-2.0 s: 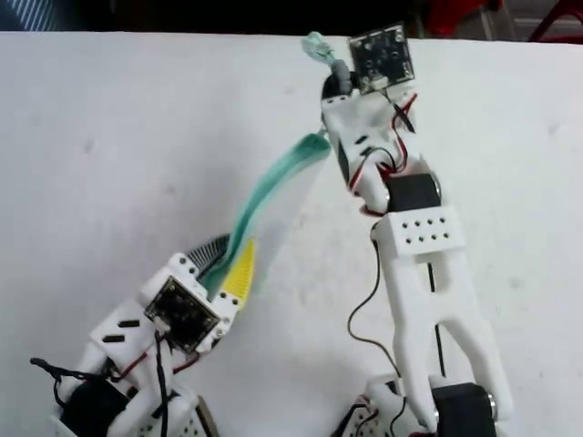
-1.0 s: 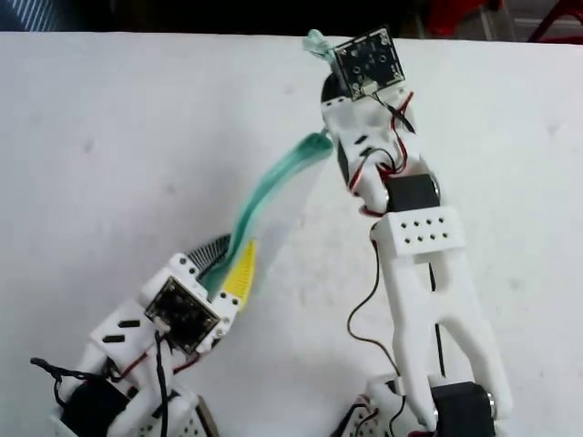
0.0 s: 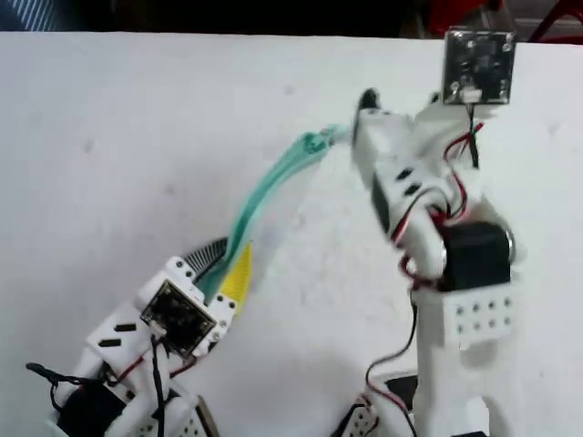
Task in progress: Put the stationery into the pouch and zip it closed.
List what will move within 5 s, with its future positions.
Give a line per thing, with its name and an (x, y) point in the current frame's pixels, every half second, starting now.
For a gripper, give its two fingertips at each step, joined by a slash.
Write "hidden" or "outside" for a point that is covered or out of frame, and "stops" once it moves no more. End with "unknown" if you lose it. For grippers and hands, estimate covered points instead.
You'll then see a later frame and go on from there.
clear zip pouch with teal trim: (263, 216) (260, 216) (258, 217) (261, 218) (251, 206) (223, 181) (278, 192) (308, 208) (322, 227) (324, 235) (324, 235)
left gripper: (230, 237)/(251, 241) (231, 236)/(249, 240) (233, 235)/(249, 241) (234, 232)/(259, 246) (207, 229)/(254, 249) (127, 215)/(181, 219) (127, 193)/(179, 191) (163, 196)/(212, 200) (175, 191)/(225, 203) (169, 206)/(214, 215) (159, 227)/(196, 231)
right gripper: (371, 88)/(436, 93) (307, 136)/(365, 139) (264, 171)/(312, 173) (269, 172)/(299, 174) (262, 150)/(279, 150) (228, 123)/(246, 120) (331, 146)/(344, 146) (378, 181)/(391, 182) (392, 202)/(409, 204) (412, 207)/(429, 208) (429, 216)/(443, 220)

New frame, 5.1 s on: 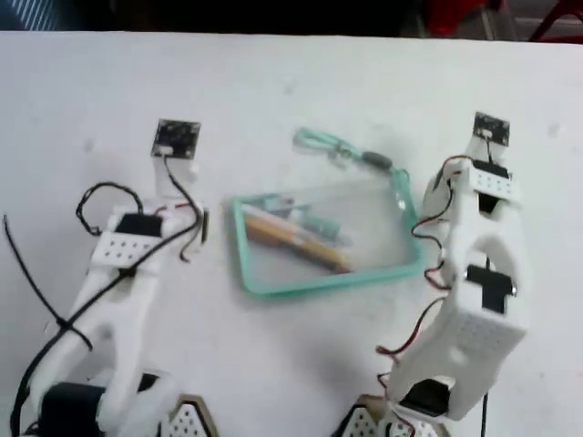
clear zip pouch with teal trim: (324, 235) (315, 238) (308, 239) (309, 239) (313, 233) (309, 233) (305, 234) (301, 235) stops
left gripper: (157, 230)/(192, 234) (156, 236)/(191, 239) (155, 235)/(190, 239) (178, 214)/(211, 219) (197, 196)/(229, 200) (198, 177)/(230, 181) (110, 138)/(148, 137) (83, 128)/(125, 121) (27, 56)/(88, 49) outside outside
right gripper: (430, 219)/(443, 224) (408, 221)/(421, 224) (401, 220)/(414, 223) (406, 221)/(419, 224) (408, 222)/(420, 225) (400, 220)/(413, 223) (396, 218)/(409, 221) (391, 214)/(404, 217) (437, 137)/(454, 139) (467, 230)/(482, 229) (496, 324)/(511, 319)

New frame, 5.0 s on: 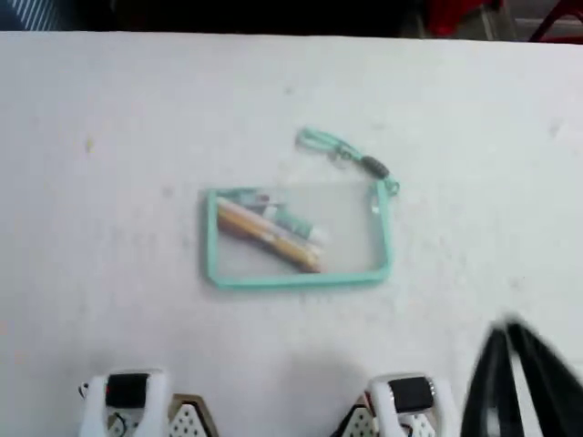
left gripper: outside outside (0, 410)/(20, 401) (54, 354)/(73, 348) (107, 298)/(127, 295) (154, 256)/(173, 256) (170, 268)/(185, 271) (167, 281)/(180, 284) (167, 291)/(179, 294) (167, 291)/(179, 294) (158, 290)/(170, 292)
right gripper: (496, 324)/(511, 319) outside outside outside outside (459, 296)/(479, 292) (393, 207)/(403, 206) (379, 242)/(389, 243) (369, 290)/(380, 290) (369, 297)/(380, 298) (369, 297)/(380, 298)

